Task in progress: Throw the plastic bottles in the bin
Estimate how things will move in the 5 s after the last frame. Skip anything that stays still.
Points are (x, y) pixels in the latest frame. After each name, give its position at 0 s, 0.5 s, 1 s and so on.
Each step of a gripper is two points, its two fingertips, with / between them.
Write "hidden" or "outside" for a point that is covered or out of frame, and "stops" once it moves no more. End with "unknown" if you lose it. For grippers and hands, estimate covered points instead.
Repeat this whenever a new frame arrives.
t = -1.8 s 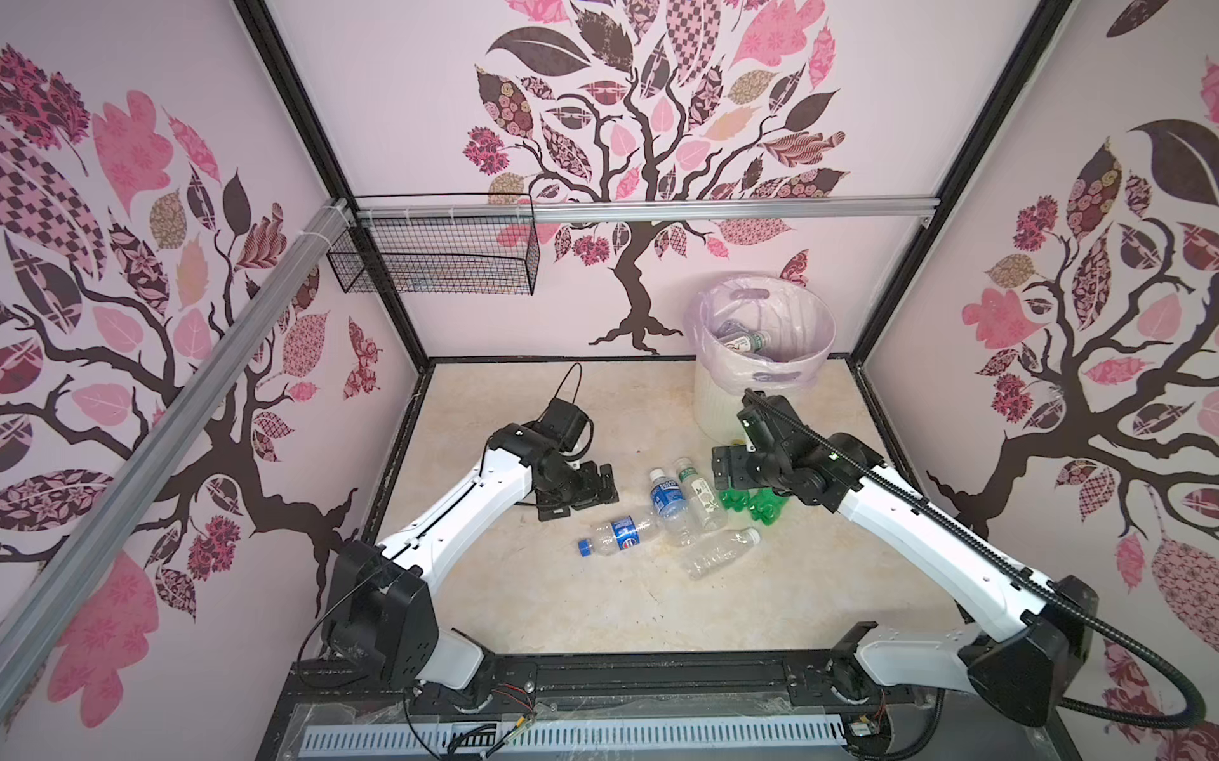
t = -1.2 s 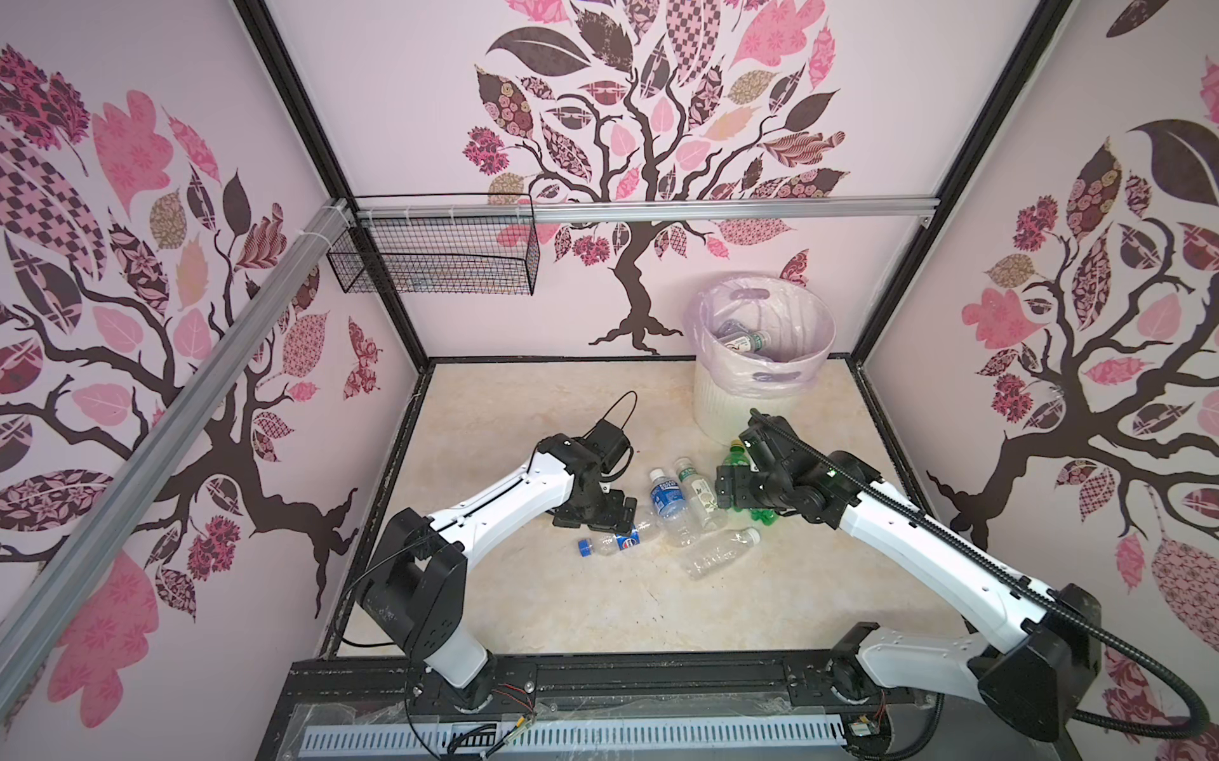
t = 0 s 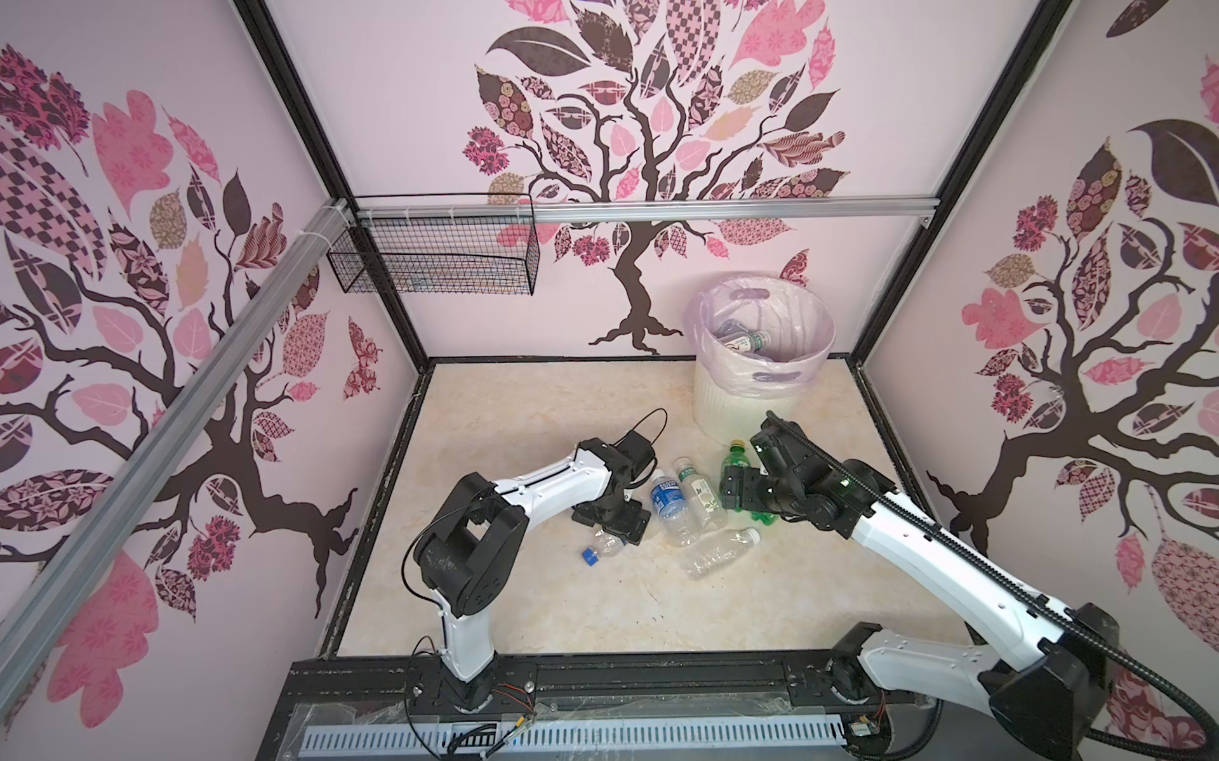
blue-capped bottle with blue label: (615, 537) (606, 532) (601, 515) (610, 467) (630, 421) (638, 405) (654, 402) (669, 398) (706, 330) (786, 244) hidden
robot's left gripper: (594, 524)/(635, 540) (582, 521)/(613, 525) (589, 514)/(612, 508) (608, 467)/(624, 449) (634, 427)/(646, 406) (653, 418)/(665, 397) (651, 416)/(664, 391) (627, 409)/(646, 365) (635, 386)/(656, 340) (692, 362)/(721, 319) (693, 365)/(724, 324)
robot's right gripper: (721, 487)/(771, 492) (714, 487)/(763, 492) (709, 485)/(758, 490) (685, 457)/(730, 463) (658, 432)/(695, 438) (650, 432)/(682, 436) (648, 424)/(670, 426) (660, 424)/(682, 426) (691, 356)/(716, 358) (776, 248)/(805, 254) (757, 298)/(810, 307)

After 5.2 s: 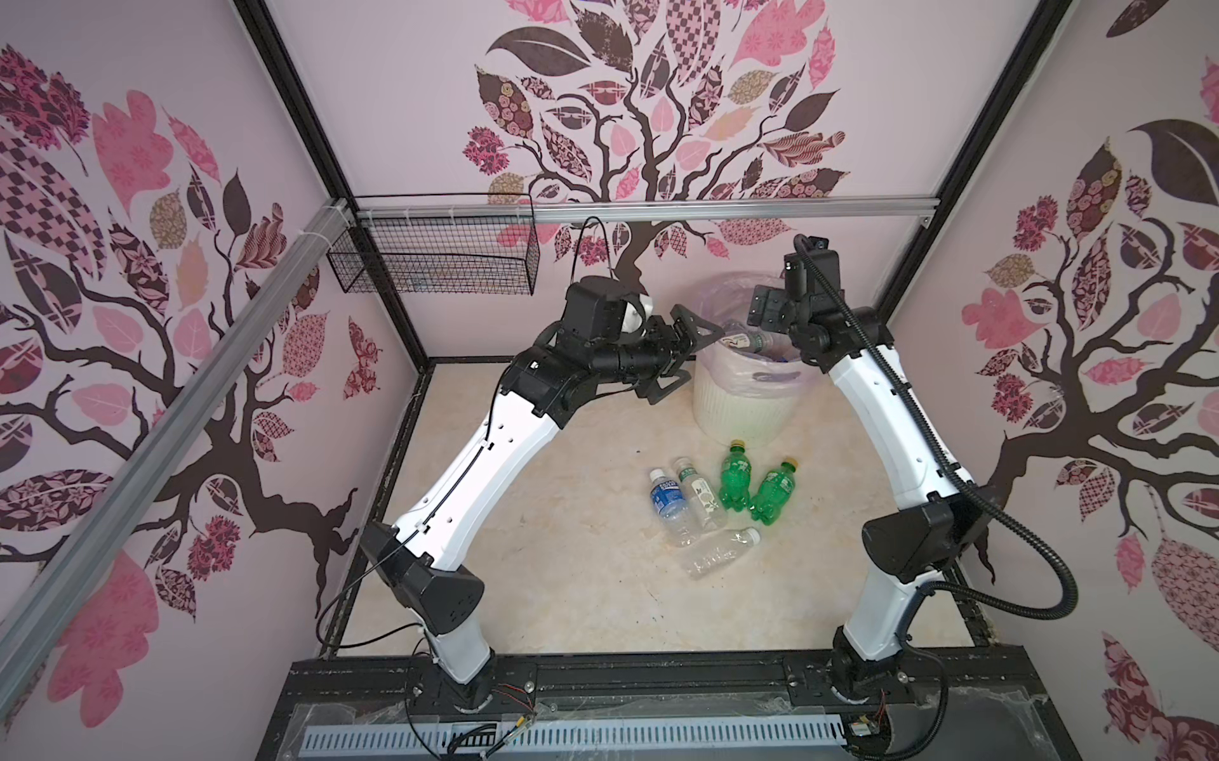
robot's left gripper: (690, 374)/(722, 333) (664, 399)/(698, 361) (643, 410)/(680, 374) (622, 462)/(660, 430) (634, 505)/(674, 478) (652, 533)/(695, 514) (659, 529)/(695, 514) (657, 536)/(687, 525) (654, 534)/(681, 527) (652, 530)/(677, 527) (648, 524)/(675, 524)
robot's right gripper: (761, 300)/(815, 309) (764, 294)/(818, 305) (745, 326)/(800, 333) (752, 378)/(809, 380) (744, 451)/(797, 447) (738, 475)/(790, 475) (735, 474)/(786, 479) (740, 475)/(790, 480) (736, 478)/(786, 483) (724, 477)/(771, 481) (713, 482)/(758, 486)

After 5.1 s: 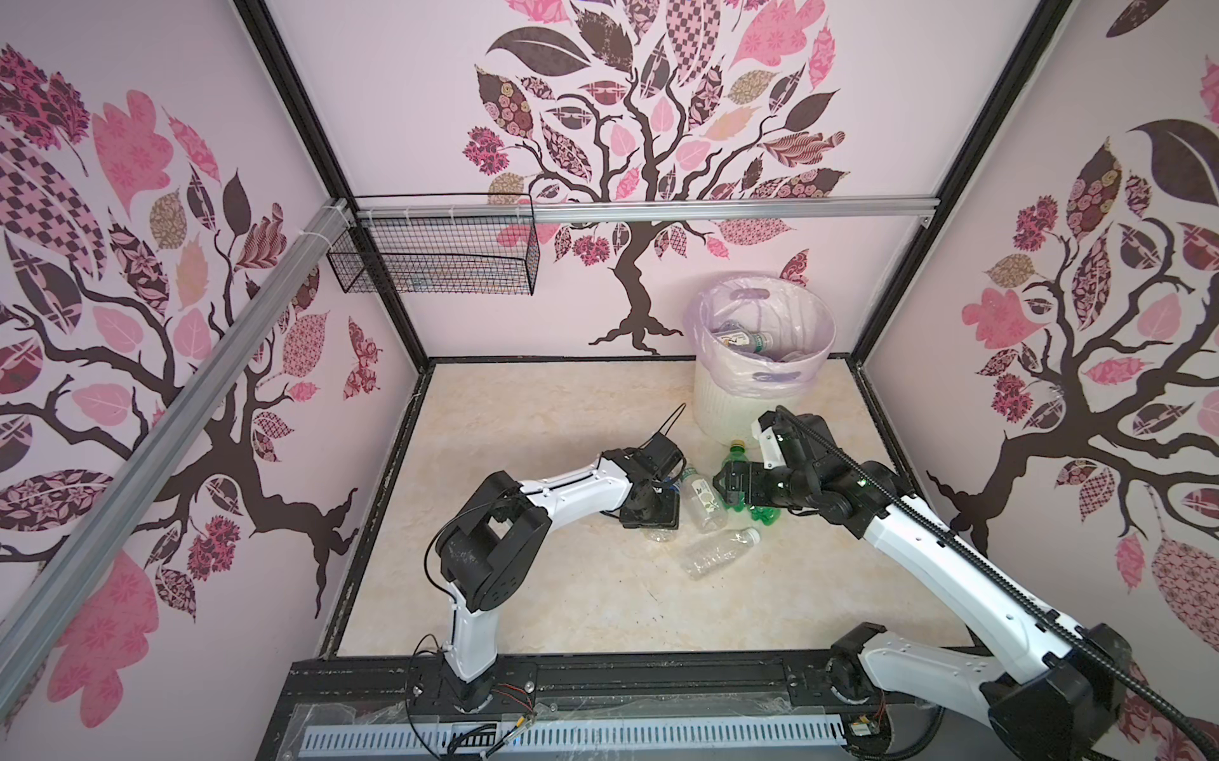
white-capped bottle with blue label: (663, 502) (660, 499) (660, 484) (670, 462) (680, 454) (688, 453) (689, 449) (695, 420) (748, 308) (798, 246) (773, 333)
robot's left gripper: (646, 523)/(675, 523) (643, 522)/(669, 523) (644, 513)/(669, 513) (660, 491)/(684, 490) (671, 482)/(695, 480) (680, 484)/(704, 482) (680, 484)/(706, 482) (667, 472)/(710, 470) (658, 400)/(711, 396) (654, 386)/(708, 376) (650, 393)/(704, 383)
robot's right gripper: (713, 482)/(758, 486) (714, 484)/(758, 487) (712, 472)/(755, 481) (695, 450)/(731, 467) (683, 440)/(712, 458) (676, 433)/(699, 451) (675, 435)/(696, 451) (684, 410)/(705, 422) (730, 298)/(756, 308) (799, 196)/(835, 206) (762, 269)/(810, 285)

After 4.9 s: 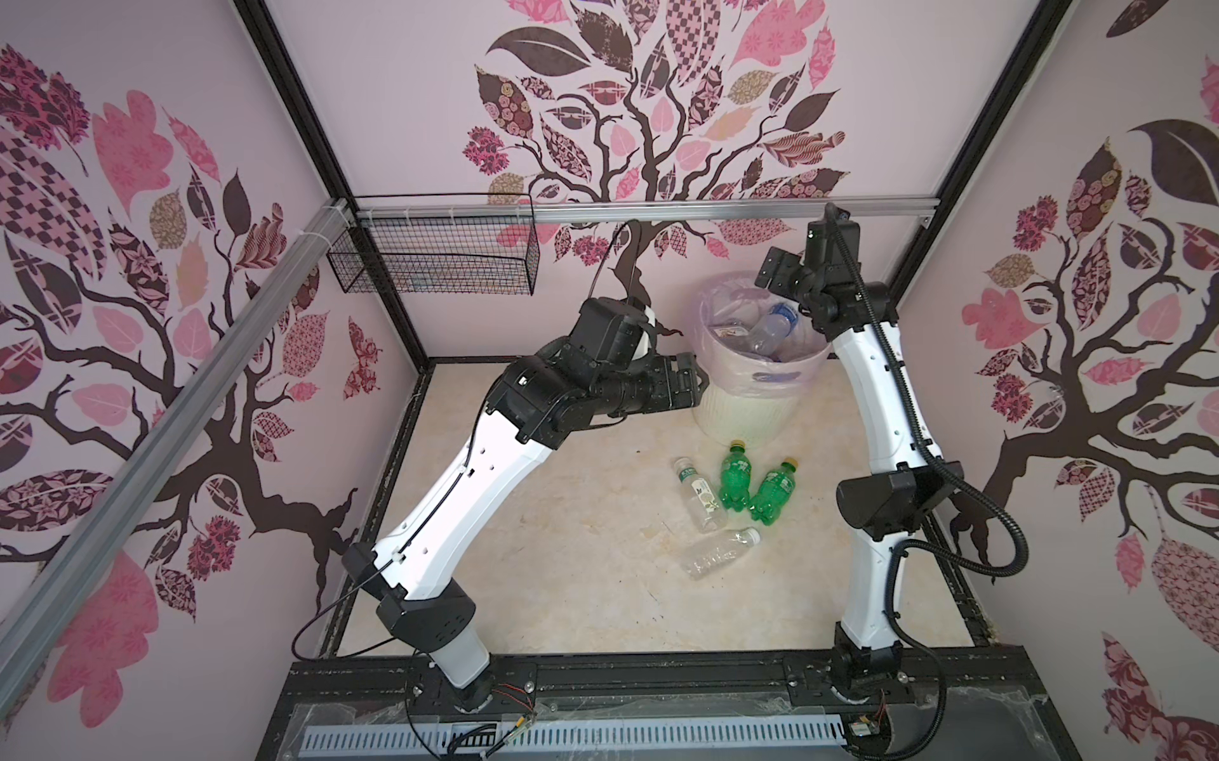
robot's left gripper: (651, 390)/(706, 380) (649, 411)/(701, 401) (651, 434)/(701, 426) (649, 471)/(696, 466) (662, 508)/(707, 503) (665, 518)/(711, 515) (637, 507)/(681, 501) (668, 500)/(714, 499) (659, 502)/(703, 502) (660, 498)/(702, 498) (668, 495)/(697, 497)
robot's right gripper: (765, 261)/(813, 278) (772, 261)/(822, 279) (782, 317)/(833, 334) (766, 401)/(815, 417) (758, 439)/(807, 452) (756, 450)/(804, 466) stops

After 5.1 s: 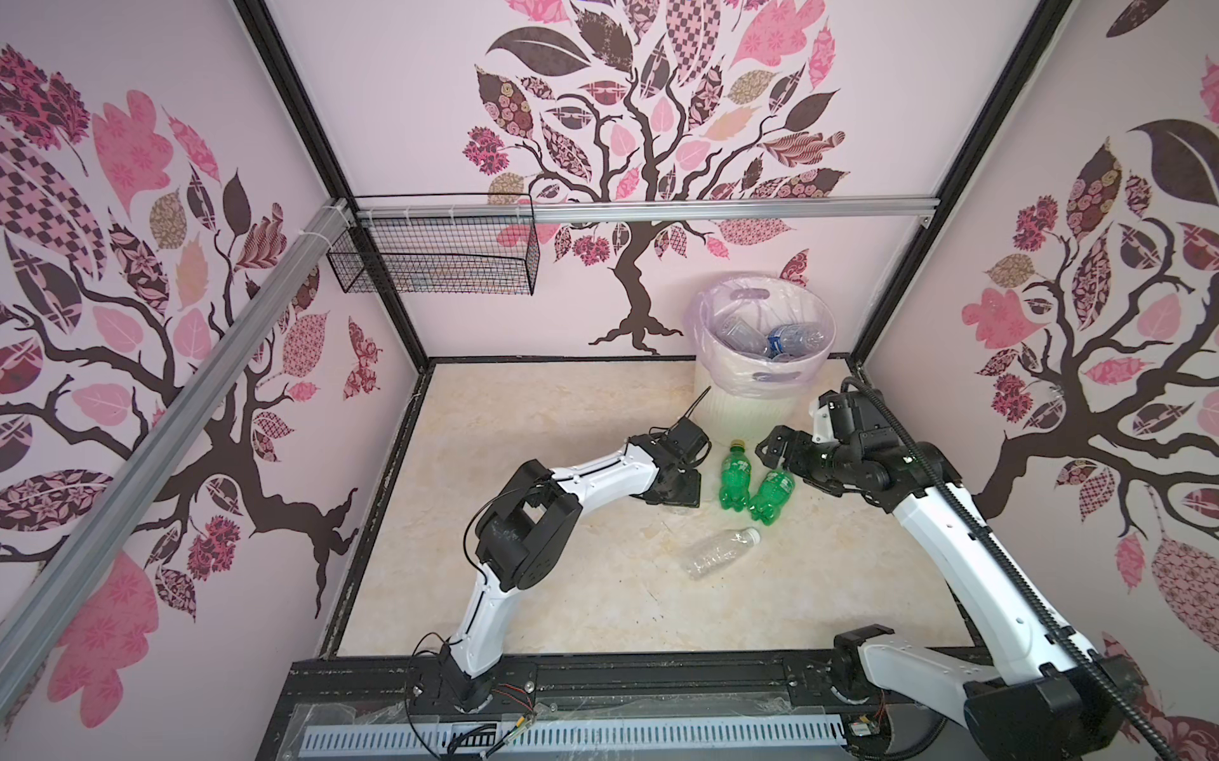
clear bottle with green-white label: (680, 479) (668, 453) (674, 449) (680, 449) (682, 445) (685, 426) (688, 407) (758, 314) (805, 260) (765, 341) (760, 348)
robot's left gripper: (666, 496)/(694, 497) (654, 482)/(679, 479) (665, 481)/(689, 477) (671, 482)/(695, 479) (673, 479)/(697, 476) (671, 478)/(700, 474) (656, 467)/(697, 462) (660, 402)/(711, 397) (676, 395)/(728, 391) (668, 400)/(720, 396) (664, 425)/(715, 424)
robot's right gripper: (757, 450)/(801, 470) (743, 448)/(784, 470) (707, 436)/(741, 459) (685, 438)/(714, 459) (677, 438)/(699, 457) (681, 440)/(696, 452) (683, 407)/(700, 416) (740, 317)/(760, 326) (817, 225)/(842, 236) (770, 277)/(818, 296) (784, 298)/(833, 318)

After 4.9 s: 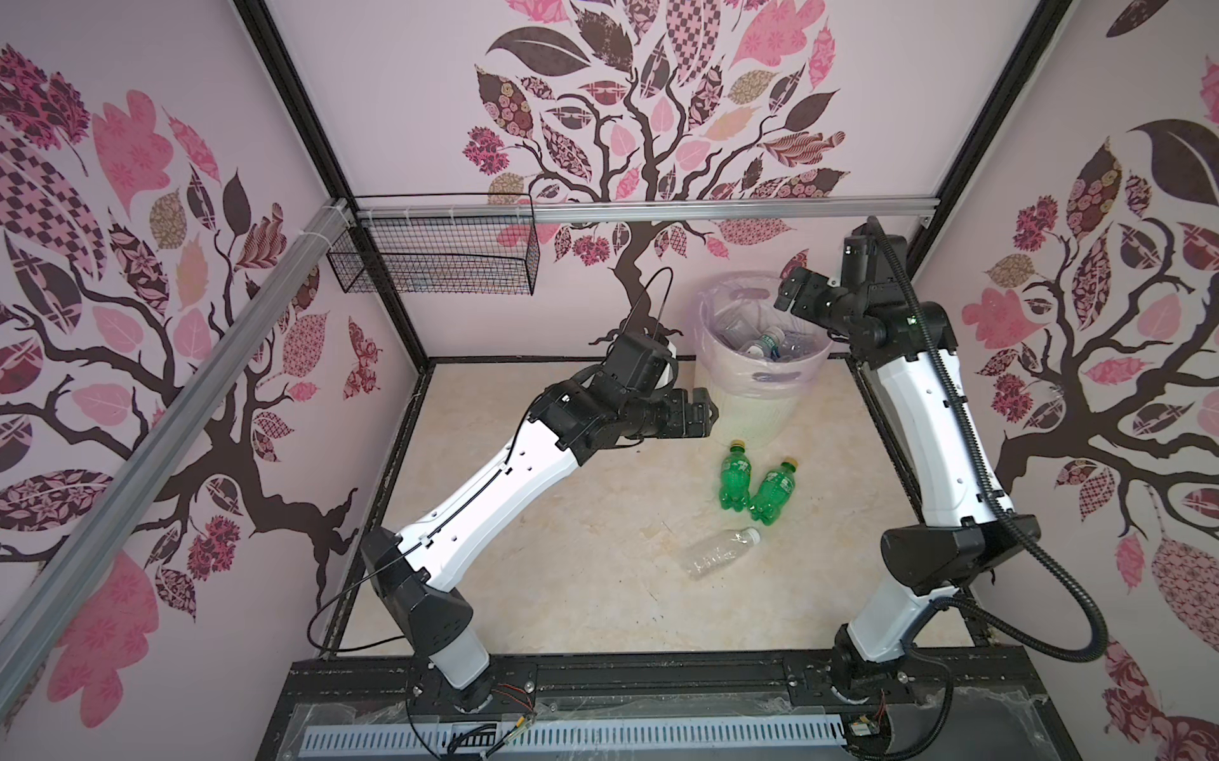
clear unlabeled bottle: (720, 552) (720, 552) (720, 552) (720, 552) (722, 547) (709, 534) (697, 502) (700, 470) (707, 454) (712, 446) (715, 441)
robot's left gripper: (664, 417)/(716, 414) (672, 475)/(719, 481) (681, 534)/(725, 552) (683, 549)/(724, 572) (683, 552)/(715, 572) (674, 554)/(695, 567) (659, 524)/(680, 529) (679, 500)/(700, 500) (695, 479)/(717, 477) stops
robot's right gripper: (782, 285)/(832, 305) (785, 370)/(835, 389) (787, 433)/(838, 453) (784, 444)/(831, 468) (780, 447)/(826, 471) (775, 441)/(818, 466) (765, 429)/(808, 454) (728, 427)/(764, 451) (709, 430)/(736, 453) (702, 419)/(718, 439) (704, 419)/(715, 434)

